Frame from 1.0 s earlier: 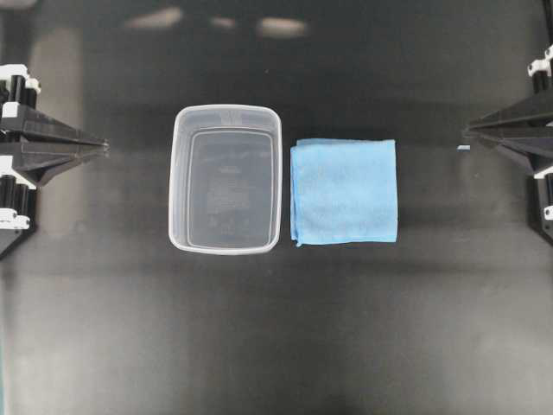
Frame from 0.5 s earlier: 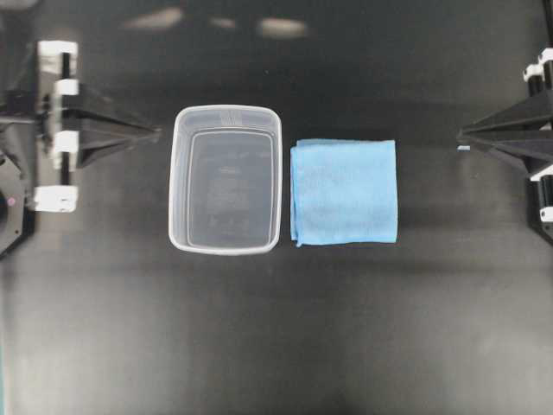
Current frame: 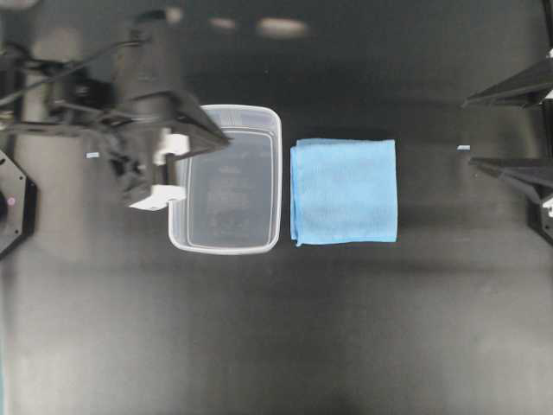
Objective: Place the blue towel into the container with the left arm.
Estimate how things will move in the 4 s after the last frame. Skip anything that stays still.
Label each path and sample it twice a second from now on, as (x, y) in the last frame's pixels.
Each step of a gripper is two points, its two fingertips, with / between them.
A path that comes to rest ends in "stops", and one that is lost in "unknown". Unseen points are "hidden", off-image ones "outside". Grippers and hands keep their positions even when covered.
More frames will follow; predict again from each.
blue towel: (344, 191) (344, 191) (344, 191) (344, 192) (344, 195) (347, 171) (263, 134) (249, 155) (235, 176)
robot's left gripper: (230, 132)/(231, 142) (314, 113)/(317, 178) (360, 142)/(363, 199) (347, 162)/(348, 213) (339, 192)/(339, 200) (353, 153)/(354, 163) (265, 116)/(265, 127) (226, 135)/(227, 145) (225, 129)/(227, 170)
robot's right gripper: (475, 166)/(470, 93) (518, 159)/(512, 87) (523, 160)/(517, 88) (523, 160)/(515, 90) (523, 160)/(516, 89) (523, 160)/(515, 90) (529, 157)/(521, 86) stops

